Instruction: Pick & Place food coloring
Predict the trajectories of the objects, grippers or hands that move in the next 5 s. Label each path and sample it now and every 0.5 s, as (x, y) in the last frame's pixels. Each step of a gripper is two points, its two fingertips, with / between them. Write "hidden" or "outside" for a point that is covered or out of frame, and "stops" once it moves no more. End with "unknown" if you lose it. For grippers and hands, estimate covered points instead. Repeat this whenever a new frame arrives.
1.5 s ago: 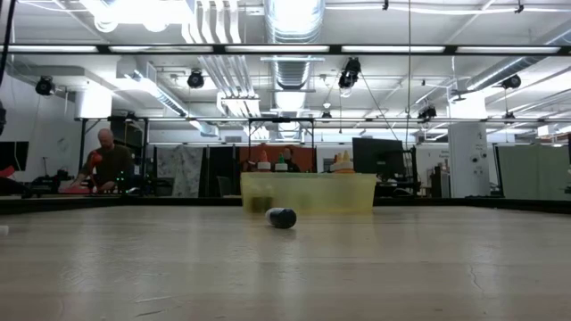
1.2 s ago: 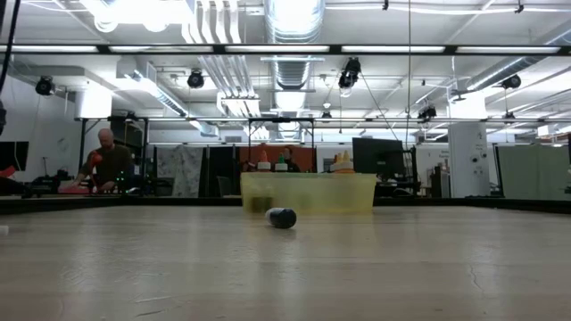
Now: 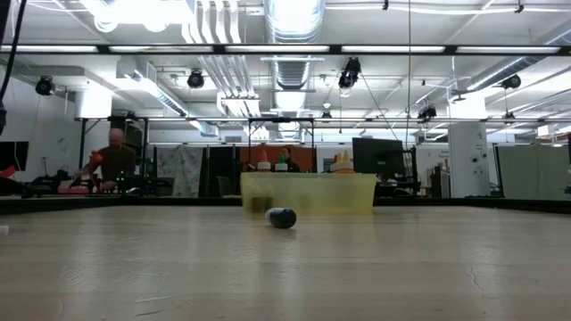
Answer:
red food coloring bottle with white cap: hidden hidden hidden hidden hidden hidden hidden (303, 54) (297, 84) (290, 115) (284, 145)
robot's left gripper: outside outside outside outside outside outside outside (307, 52)/(307, 50) (298, 94)/(298, 93) (290, 133)/(290, 133) (283, 142)/(284, 142)

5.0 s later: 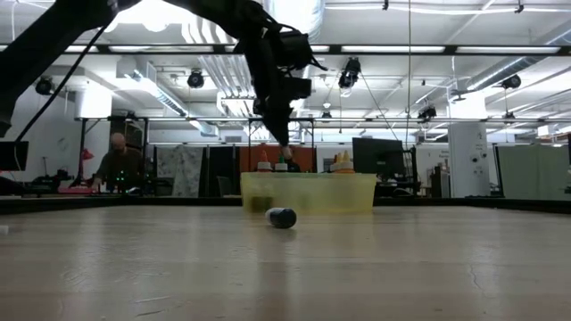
red food coloring bottle with white cap: (284, 145) (273, 138) (278, 137) (287, 136) (285, 142) (280, 153) (273, 166) (268, 179) (265, 189) stops
robot's left gripper: (283, 142)/(284, 142) (273, 137)/(276, 137) (278, 136)/(281, 135) (287, 131)/(285, 131) (289, 134)/(286, 135) (275, 163)/(272, 164) (267, 177)/(263, 177) (270, 176)/(267, 176) (266, 185)/(262, 186) stops

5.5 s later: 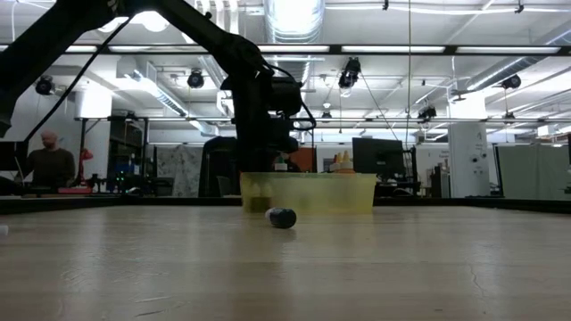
robot's left gripper: (261, 188)/(257, 189) (264, 188)/(261, 188) (265, 188)/(259, 188) (265, 186)/(260, 187) (266, 182)/(261, 183) (260, 183)/(255, 184) (267, 162)/(262, 163) (293, 105)/(290, 105) (285, 50)/(283, 47) outside outside

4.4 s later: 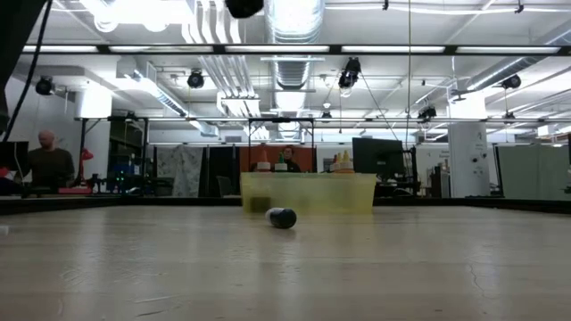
robot's left gripper: (254, 8)/(252, 0) outside outside outside outside outside outside outside outside outside outside

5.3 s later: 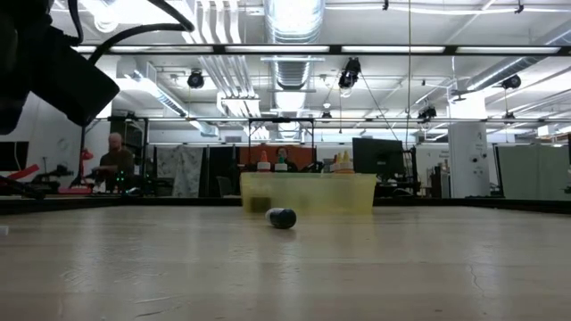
dark food coloring bottle with white cap: (2, 230) (2, 230) (2, 230) (2, 230) (0, 231) (2, 230) (33, 170) (64, 110) (82, 74) hidden hidden
robot's left gripper: outside outside outside outside outside outside outside outside (125, 59)/(129, 46) outside outside

